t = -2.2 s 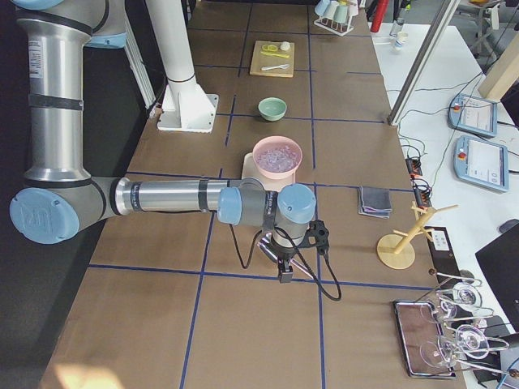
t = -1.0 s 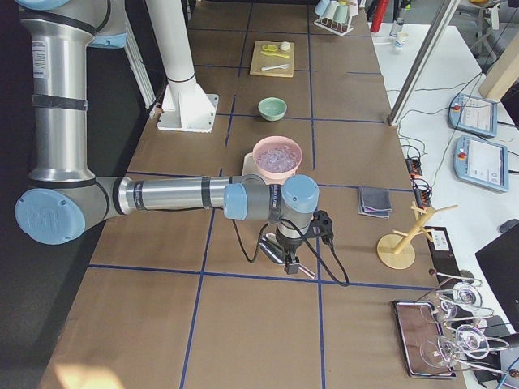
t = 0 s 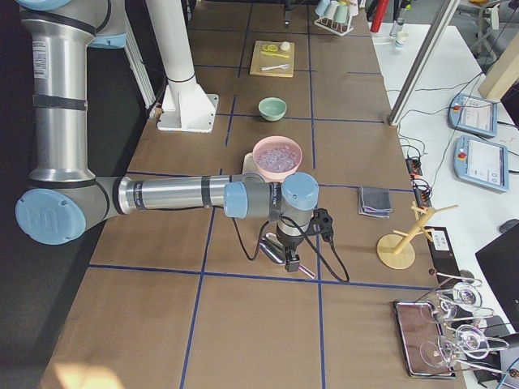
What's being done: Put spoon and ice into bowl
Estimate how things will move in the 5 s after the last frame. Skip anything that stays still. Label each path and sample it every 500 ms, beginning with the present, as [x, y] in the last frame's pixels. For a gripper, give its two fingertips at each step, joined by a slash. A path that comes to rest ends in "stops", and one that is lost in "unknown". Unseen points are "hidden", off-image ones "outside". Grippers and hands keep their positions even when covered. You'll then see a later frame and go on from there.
robot's left gripper: [285, 22]/[285, 29] [277, 44]/[278, 53] [276, 55]/[277, 64] [274, 61]/[274, 71] [273, 64]/[273, 72] [272, 66]/[273, 72] [272, 67]/[273, 72] [272, 67]/[273, 71] [272, 68]/[272, 70] [275, 67]/[275, 69] [273, 78]/[272, 80]

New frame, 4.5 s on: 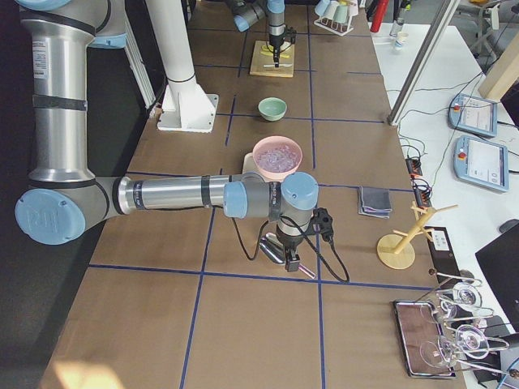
white spoon: [277, 66] [274, 76] [271, 85] [269, 93] [267, 101] stops
robot's left gripper: [275, 67]/[275, 69] [273, 78]/[272, 79] [265, 89]/[264, 90] [263, 97]/[261, 98] [265, 102]/[263, 103] [269, 100]/[265, 103] [276, 89]/[266, 96] [289, 62]/[280, 69] [297, 23]/[291, 29] outside/[287, 3] outside
robot's right gripper: [283, 240]/[289, 267] [283, 240]/[289, 267] [283, 239]/[289, 266] [283, 238]/[289, 265] [282, 238]/[288, 265] [282, 239]/[287, 266] [281, 239]/[287, 266] [284, 237]/[290, 264] [289, 228]/[296, 255] [292, 216]/[299, 242] [295, 184]/[300, 207]

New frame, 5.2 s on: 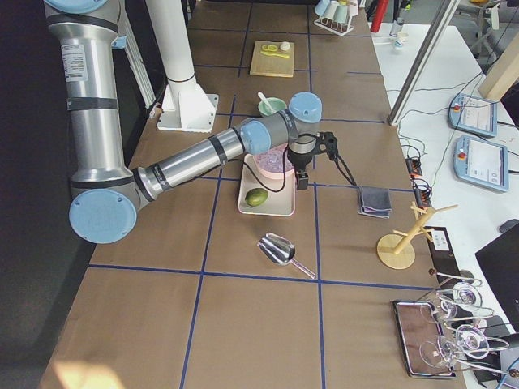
clear ice cube: [272, 162] [272, 162] [272, 162] [272, 162] [272, 162] [272, 162] [274, 158] [276, 144] [277, 128] [275, 121] [272, 113]
robot's right gripper: [295, 168]/[300, 190] [290, 148]/[294, 166] [283, 142]/[281, 158] [276, 146]/[274, 160] [274, 153]/[272, 165] [273, 156]/[272, 164] [274, 157]/[273, 160] [278, 142]/[277, 146] [278, 114]/[277, 118] [270, 102]/[269, 106] [270, 103]/[269, 106]

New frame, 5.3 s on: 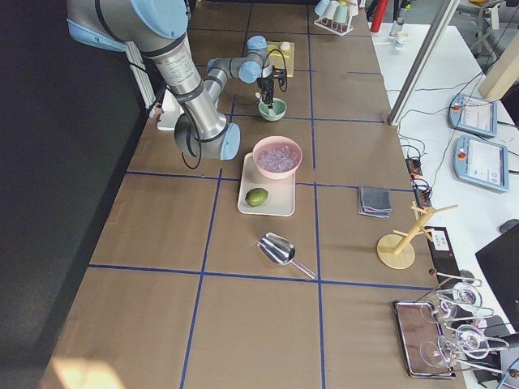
robot's right gripper: [271, 105]/[270, 108] [272, 102]/[270, 108] [278, 93]/[274, 105] [288, 90]/[285, 103] [307, 106]/[308, 120] [318, 140]/[326, 157] [307, 186]/[316, 208] [276, 229]/[281, 255] [263, 240]/[265, 267] stops

